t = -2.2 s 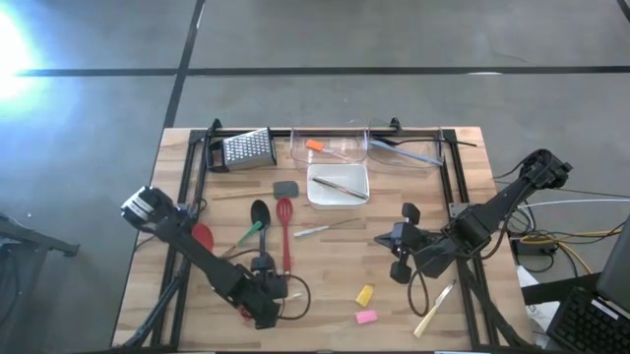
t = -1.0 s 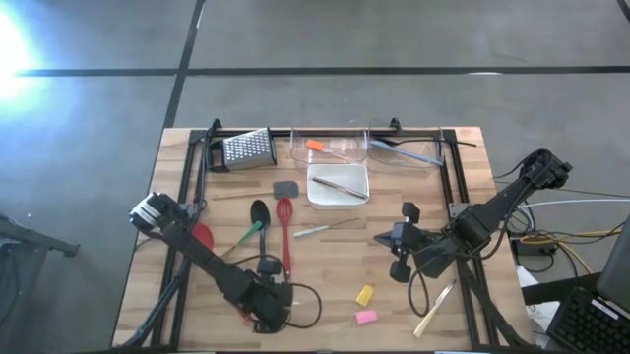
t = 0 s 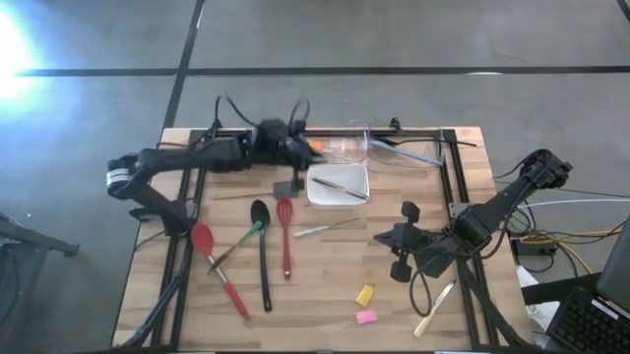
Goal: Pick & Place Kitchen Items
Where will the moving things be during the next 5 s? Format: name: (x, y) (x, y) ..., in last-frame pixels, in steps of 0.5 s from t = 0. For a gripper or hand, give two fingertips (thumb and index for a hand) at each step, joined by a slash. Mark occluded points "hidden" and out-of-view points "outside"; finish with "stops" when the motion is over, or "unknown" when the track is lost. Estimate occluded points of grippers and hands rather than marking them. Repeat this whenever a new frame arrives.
human hand: outside (286, 352)/(289, 345) (285, 337)/(297, 326) (284, 332)/(296, 321) (283, 327)/(295, 316) (282, 325)/(293, 315) (278, 327)/(290, 316) (278, 334)/(289, 322) (282, 347)/(296, 332) outside outside
robot's left gripper: (326, 157)/(326, 160) (334, 139)/(334, 141) (333, 142)/(332, 143) (328, 146)/(328, 148) (332, 132)/(331, 133) (332, 144)/(332, 145) (331, 148)/(330, 149) (330, 145)/(329, 152) (325, 119)/(324, 128) (300, 127)/(301, 139) (280, 185)/(280, 196)

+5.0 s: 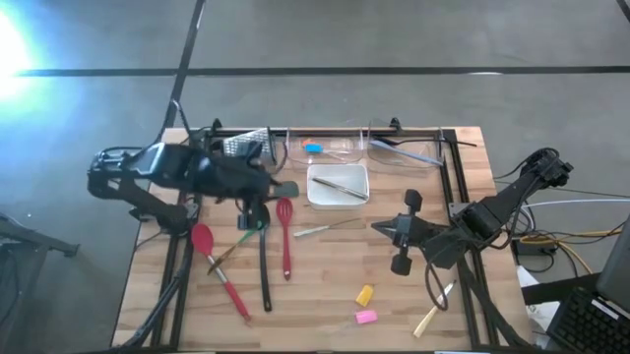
knife with pale blue handle: (326, 227) (326, 227) (326, 227) (326, 227) (326, 227) (328, 228) (324, 221) (318, 207) (324, 199) (341, 204) (356, 211)
robot's left gripper: (280, 185)/(280, 196) (290, 226)/(290, 235) (303, 233)/(304, 243) (302, 231)/(304, 242) (300, 227)/(302, 238) (301, 233)/(301, 237) (298, 236)/(298, 238) (303, 210)/(303, 212) (317, 197)/(317, 200) (332, 217)/(332, 221) (348, 219)/(347, 222)
robot's right gripper: (372, 226)/(372, 226) (372, 226)/(372, 226) (372, 224)/(372, 224) (372, 224)/(372, 224) (372, 224)/(372, 224) (372, 224)/(372, 224) (372, 224)/(372, 224) (377, 228)/(377, 228) (385, 219)/(385, 219) (368, 221)/(368, 220) (362, 216)/(365, 206)

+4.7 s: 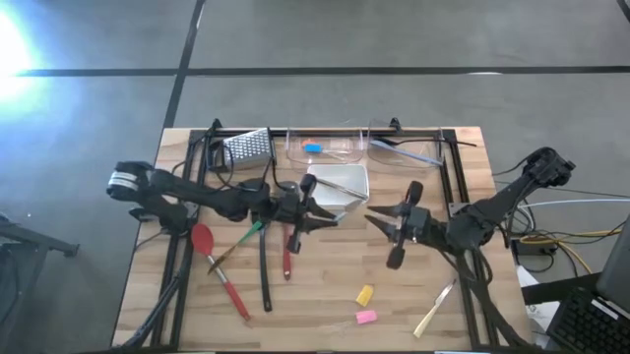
knife with pale blue handle: (348, 209) (360, 211) (360, 207) (360, 207) (359, 203) (356, 195) (353, 188) (349, 185) (347, 185) (349, 186) (350, 190)
robot's left gripper: (339, 220)/(339, 223) (352, 219)/(351, 222) (355, 213)/(354, 216) (354, 214)/(354, 217) (352, 208)/(349, 221) (304, 172)/(306, 190) (280, 159)/(282, 179) (287, 163)/(288, 182) (296, 169)/(297, 188) (304, 175)/(306, 193) (314, 183)/(316, 201)
robot's right gripper: (366, 216)/(368, 210) (360, 219)/(362, 208) (359, 217)/(360, 209) (350, 214)/(350, 213) (355, 205)/(355, 204) (366, 177)/(366, 176) (360, 184)/(360, 183) (365, 193)/(366, 192) (359, 194)/(360, 193) (363, 194)/(363, 193) (364, 199)/(365, 198)

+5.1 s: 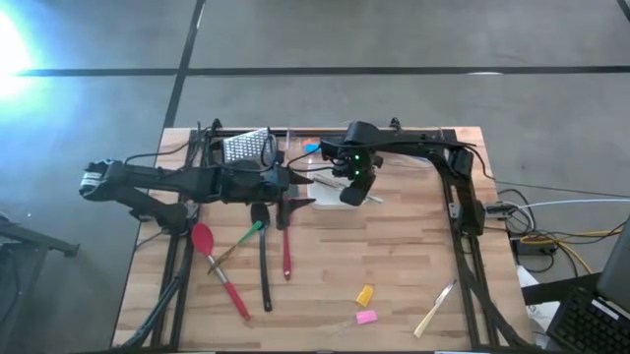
robot's left gripper: (313, 181)/(315, 199) (285, 161)/(287, 181) (274, 155)/(276, 175) (274, 155)/(276, 175) (275, 156)/(277, 176) (276, 161)/(278, 179) (276, 171)/(276, 189) (267, 188)/(268, 204) (252, 195)/(254, 209) (236, 200)/(242, 212) (234, 206)/(240, 218)
robot's right gripper: (364, 198)/(364, 198) (360, 198)/(361, 197) (360, 199)/(361, 198) (359, 199)/(360, 197) (358, 195)/(360, 193) (358, 191)/(360, 188) (367, 187)/(368, 185) (373, 202)/(374, 200) (377, 206)/(378, 203) (381, 204)/(382, 202) (384, 202)/(385, 201)

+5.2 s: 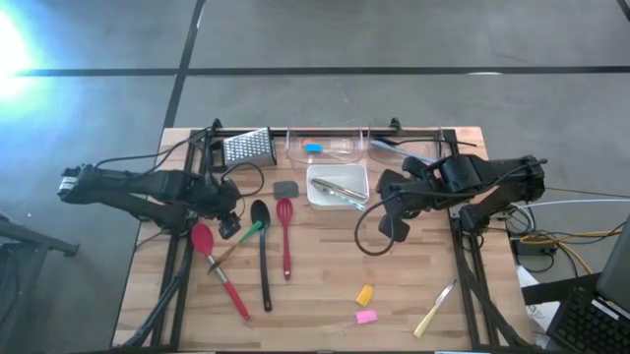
red slotted spoon: (285, 236) (285, 236) (285, 236) (285, 236) (285, 236) (285, 236) (286, 236) (292, 236) (308, 232) (321, 228) (325, 220)
robot's left gripper: (232, 208)/(239, 219) (244, 216)/(250, 228) (262, 216)/(262, 231) (289, 225)/(281, 236) (297, 230)/(286, 239) (292, 222)/(280, 230) (292, 225)/(282, 230) (294, 228)/(292, 229) (305, 223)/(303, 225) (318, 223)/(317, 226) (320, 221)/(320, 223)
robot's right gripper: (384, 202)/(385, 200) (393, 199)/(393, 197) (409, 201)/(410, 200) (406, 204)/(407, 202) (406, 204)/(407, 202) (404, 204)/(405, 202) (404, 204)/(405, 202) (403, 201)/(404, 199) (403, 201)/(404, 199) (403, 202)/(404, 201) (381, 218)/(381, 216)

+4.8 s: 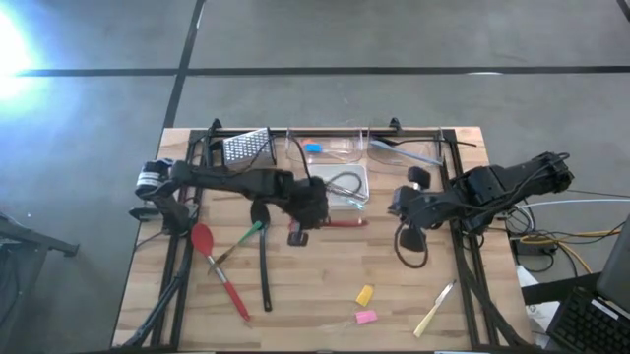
red slotted spoon: (325, 224) (326, 214) (325, 217) (325, 217) (332, 210) (340, 202) (355, 187) (376, 165) (396, 143) (408, 143) (405, 140)
robot's left gripper: (319, 224)/(318, 227) (319, 219)/(319, 221) (318, 221)/(318, 224) (318, 226)/(318, 229) (318, 227)/(318, 229) (321, 219)/(320, 229) (325, 166)/(326, 181) (308, 125)/(314, 142) (292, 131)/(299, 147) (280, 126)/(288, 142) (281, 124)/(289, 141)
robot's right gripper: (389, 213)/(389, 211) (368, 219)/(368, 215) (357, 212)/(355, 201) (357, 212)/(356, 203) (360, 209)/(359, 206) (372, 199)/(372, 196) (404, 206)/(404, 203) (416, 178)/(417, 176) (432, 153)/(434, 150) (446, 158)/(447, 155) (443, 157)/(444, 154)

